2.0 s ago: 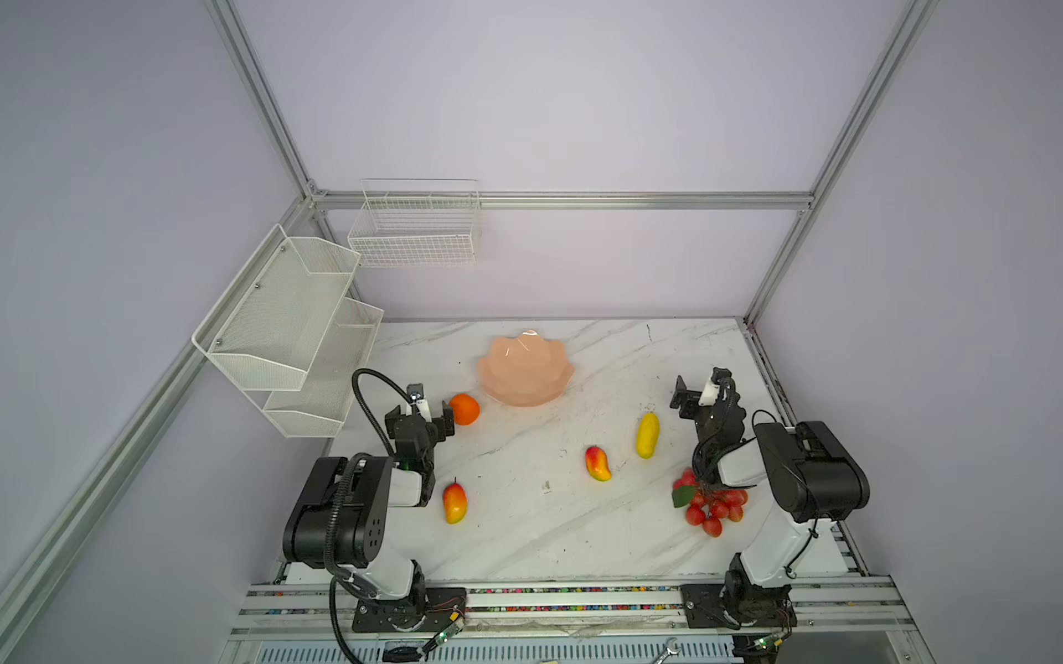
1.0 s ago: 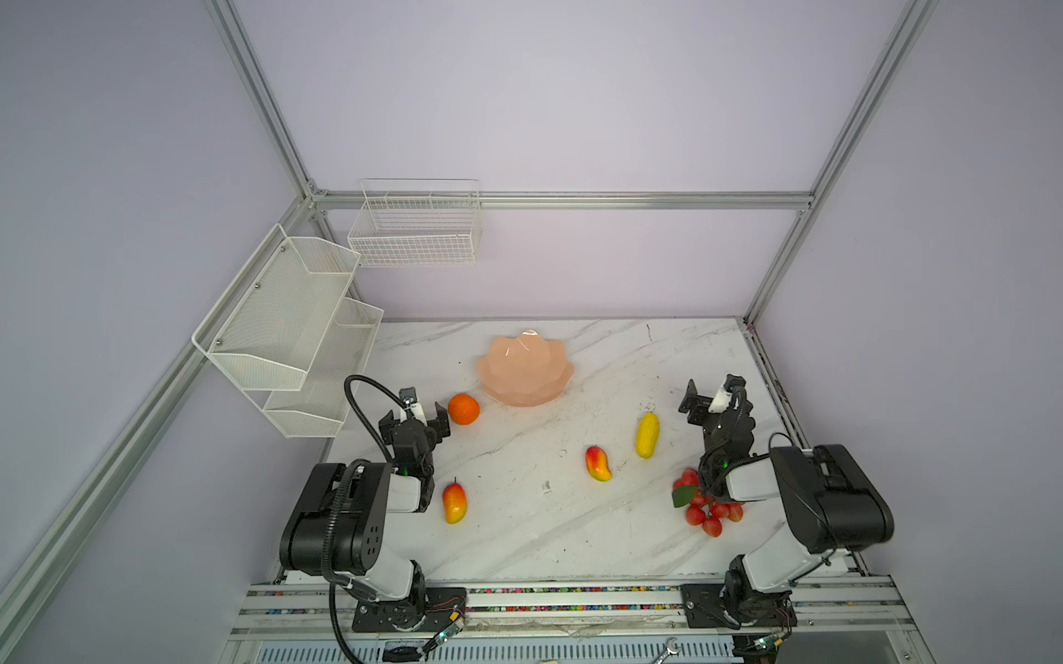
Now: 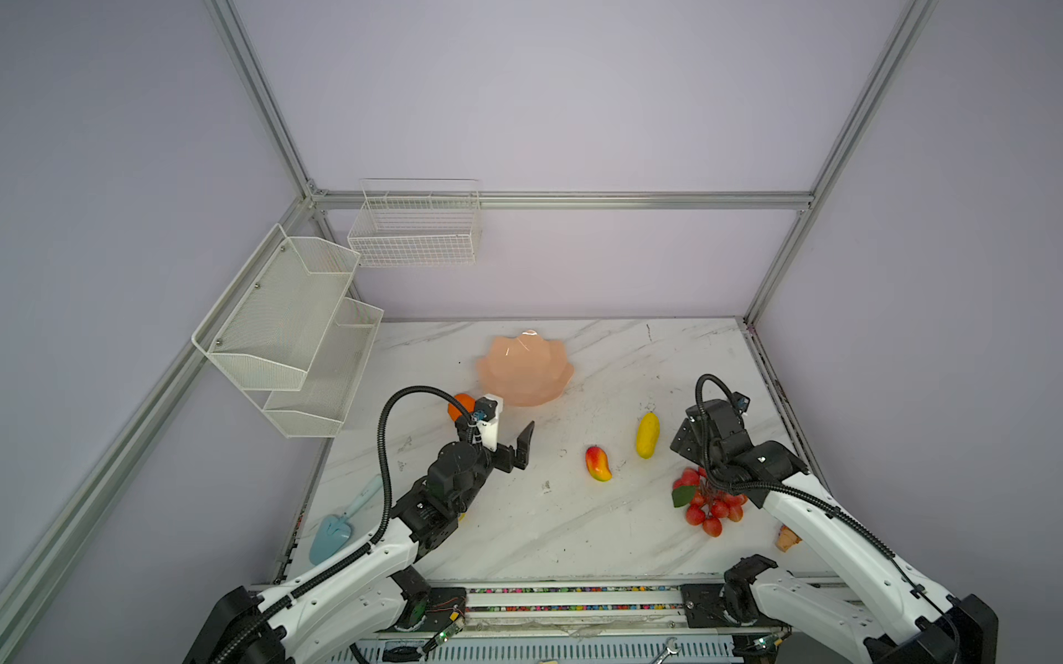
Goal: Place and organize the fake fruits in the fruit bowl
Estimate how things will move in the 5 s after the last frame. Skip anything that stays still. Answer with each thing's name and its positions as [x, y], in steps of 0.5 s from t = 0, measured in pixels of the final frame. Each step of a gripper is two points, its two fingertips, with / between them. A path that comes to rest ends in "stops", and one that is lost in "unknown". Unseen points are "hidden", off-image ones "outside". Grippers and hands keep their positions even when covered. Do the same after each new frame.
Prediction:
red lychee bunch with green leaf: [709, 498] [709, 498] [709, 498] [708, 498] [674, 434] [611, 352] [531, 354] [520, 361] stops
robot's left gripper: [488, 407]/[531, 422] [516, 441]/[553, 466] [516, 442]/[553, 468] [520, 446]/[555, 472] [518, 446]/[554, 472] [470, 399]/[517, 412] [436, 405]/[483, 407] [437, 410]/[483, 410] [437, 407]/[482, 403] [432, 411]/[471, 398] [440, 420]/[468, 400]
robot's right gripper: [684, 433]/[719, 452] [700, 466]/[724, 480] [694, 480]/[709, 487] [698, 484]/[708, 489] [700, 465]/[705, 467] [615, 340]/[619, 341] [535, 340]/[538, 339] [527, 351]/[530, 350] [522, 363]/[532, 362] [518, 354]/[544, 350] [518, 399]/[543, 384]

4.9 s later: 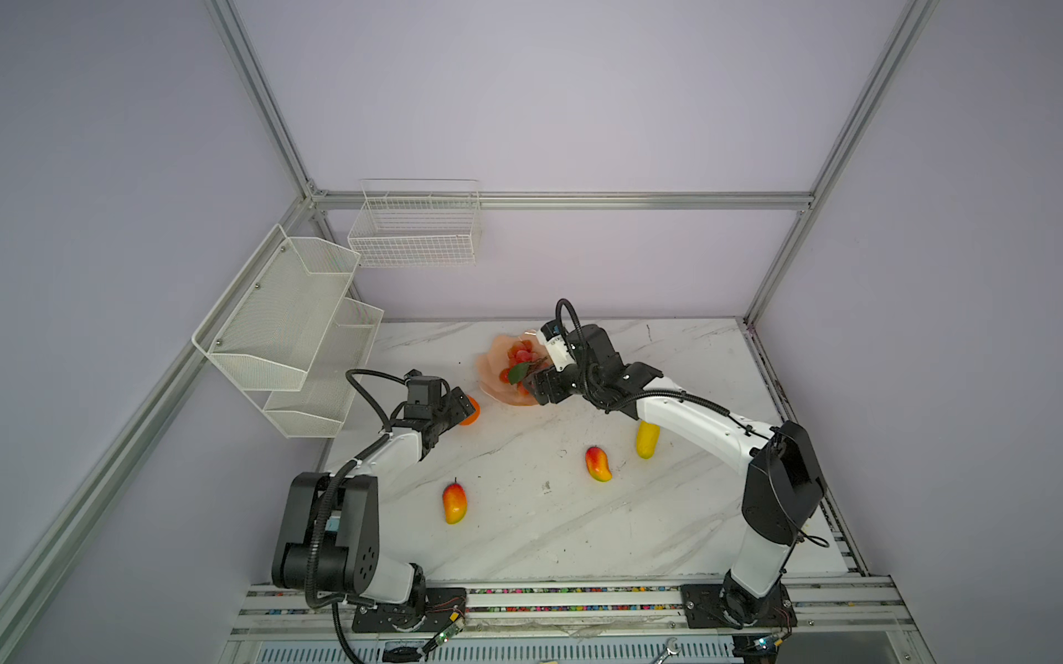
orange: [463, 408] hidden [457, 403] [464, 389] [487, 357] [495, 360] stops
robot's left gripper: [438, 419]/[467, 399] [449, 425]/[474, 405] [450, 418]/[468, 404] [450, 406]/[471, 397] [476, 366]/[497, 368] [485, 365]/[504, 367] [484, 366]/[507, 369] [480, 348]/[508, 350] [451, 432]/[481, 427] [438, 508]/[469, 496] [441, 508]/[469, 499]
robot's right gripper: [522, 384]/[549, 371] [500, 462]/[523, 443] [497, 459]/[521, 441] [512, 449]/[538, 436] [545, 428]/[571, 423] [547, 426]/[572, 421] [547, 426]/[573, 422] [545, 422]/[570, 418] [528, 450]/[548, 434] [531, 490]/[543, 468] [531, 493]/[541, 470]

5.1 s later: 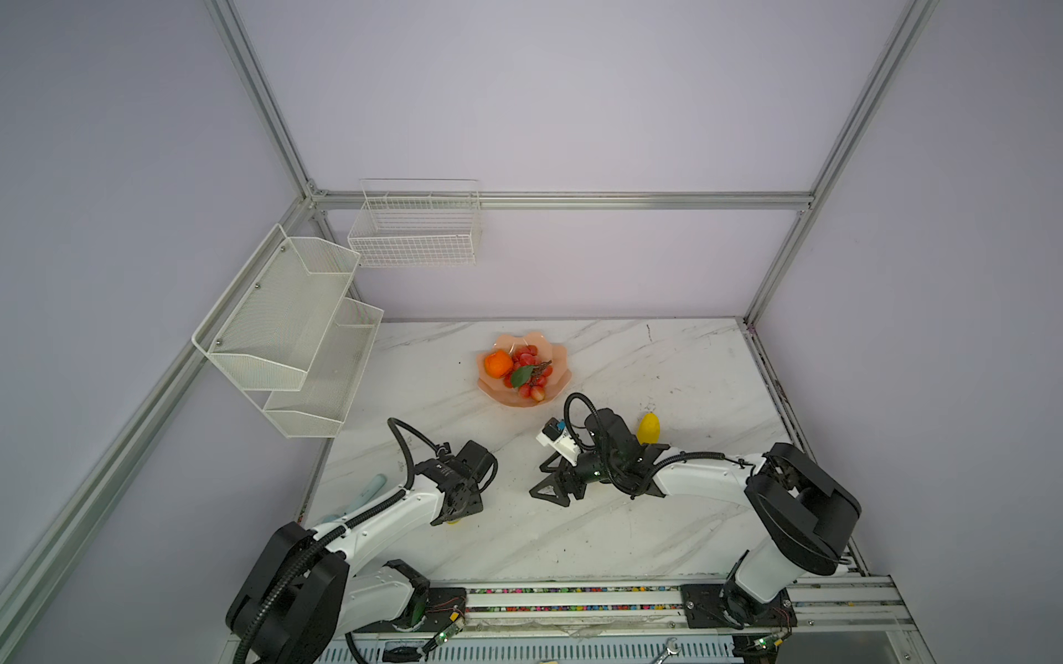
red-yellow mango: [455, 501] hidden hidden hidden hidden [508, 388] stops
red-yellow mango: hidden [598, 463] [598, 463] [598, 463] [598, 463] [598, 463] [598, 463] hidden hidden [541, 382] [528, 390]
robot's left gripper: [442, 509]/[468, 501] [450, 483]/[471, 479] [495, 387]/[514, 383] [505, 385]/[522, 380] [502, 391]/[525, 384] [496, 377]/[524, 369] [489, 408]/[530, 406] [496, 433]/[536, 437] [491, 435]/[531, 439] [460, 415]/[503, 410] [445, 412]/[488, 406]
robot's right gripper: [531, 494]/[541, 471] [542, 473]/[553, 452] [556, 448]/[573, 431] [556, 447]/[574, 431] [556, 449]/[573, 433] [565, 438]/[585, 425] [589, 447]/[618, 445] [589, 470]/[618, 467] [581, 457]/[599, 454] [536, 388]/[550, 377] [527, 403]/[536, 390]

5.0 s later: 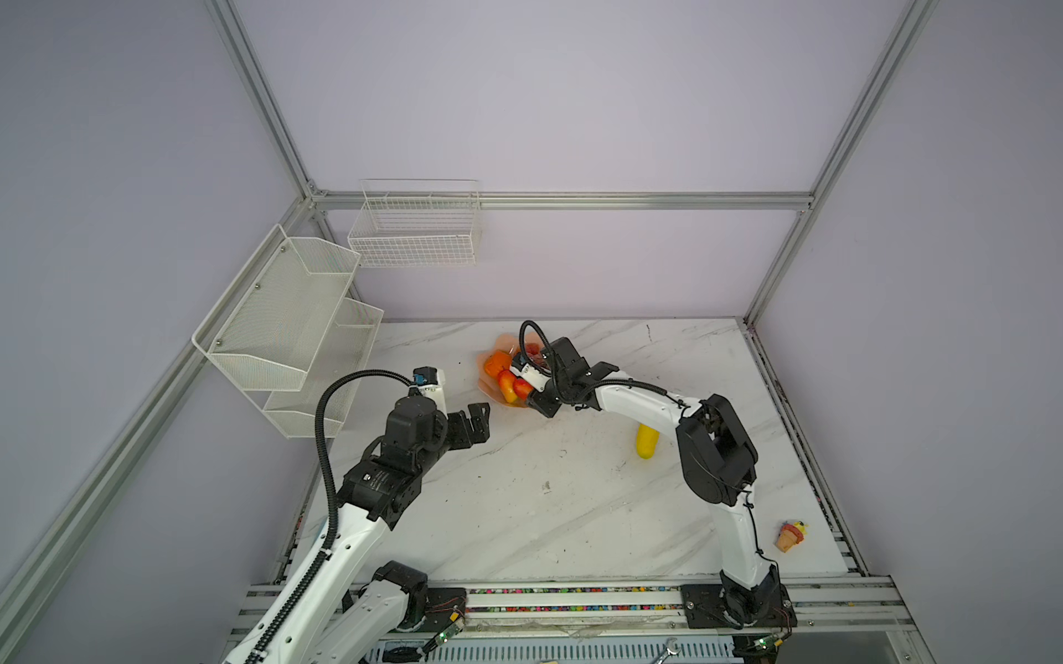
yellow mango: [648, 435] [648, 435] [648, 435] [648, 435] [648, 435] [648, 435] [637, 417] [597, 371] [565, 354] [557, 358] [554, 361]
robot's left gripper: [445, 412]/[488, 406] [447, 413]/[490, 407] [449, 414]/[491, 409] [461, 415]/[501, 412] [521, 427]/[556, 437] [522, 424]/[557, 436] [521, 424]/[556, 436] [493, 413]/[533, 420] [470, 406]/[512, 409] stops
robot's right gripper: [527, 402]/[536, 390] [532, 400]/[540, 387] [531, 403]/[545, 381] [550, 397]/[576, 371] [632, 425]/[669, 434] [636, 430]/[664, 440] [636, 427]/[651, 431] [587, 342]/[600, 345] [557, 353]/[568, 356] [547, 359]/[559, 362] [544, 358]/[561, 362]

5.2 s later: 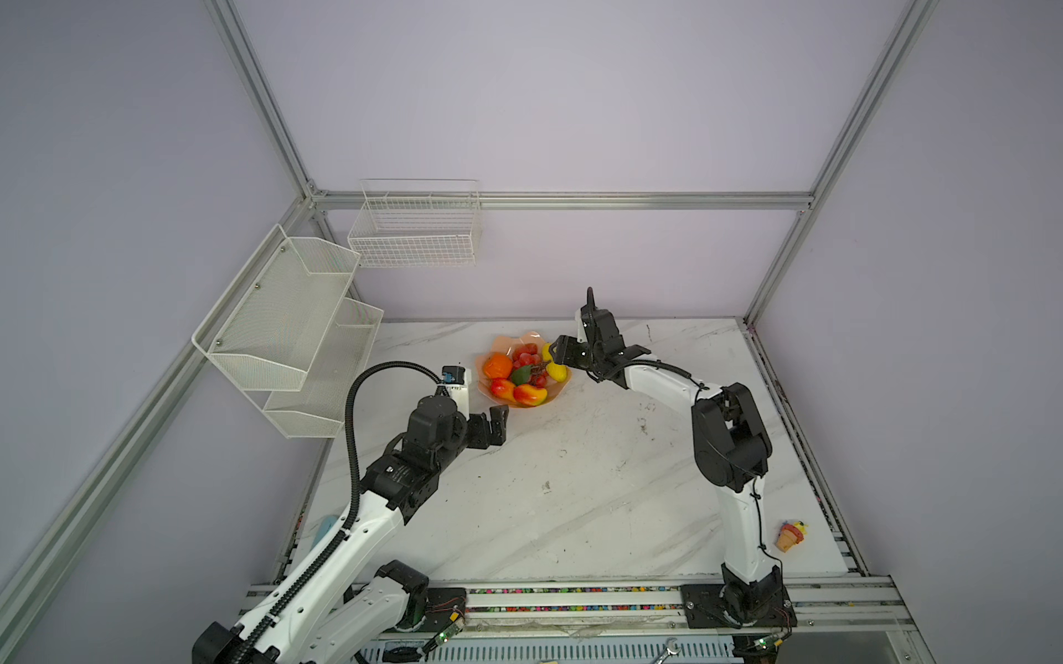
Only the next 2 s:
robot's left gripper: [464, 405]/[507, 408] [431, 387]/[477, 383] [371, 420]/[412, 406] [400, 417]/[441, 412] [403, 411]/[444, 407]
robot's right gripper: [548, 348]/[567, 353] [619, 334]/[654, 343] [668, 387]/[707, 390] [672, 380]/[711, 383] [673, 379]/[712, 382]

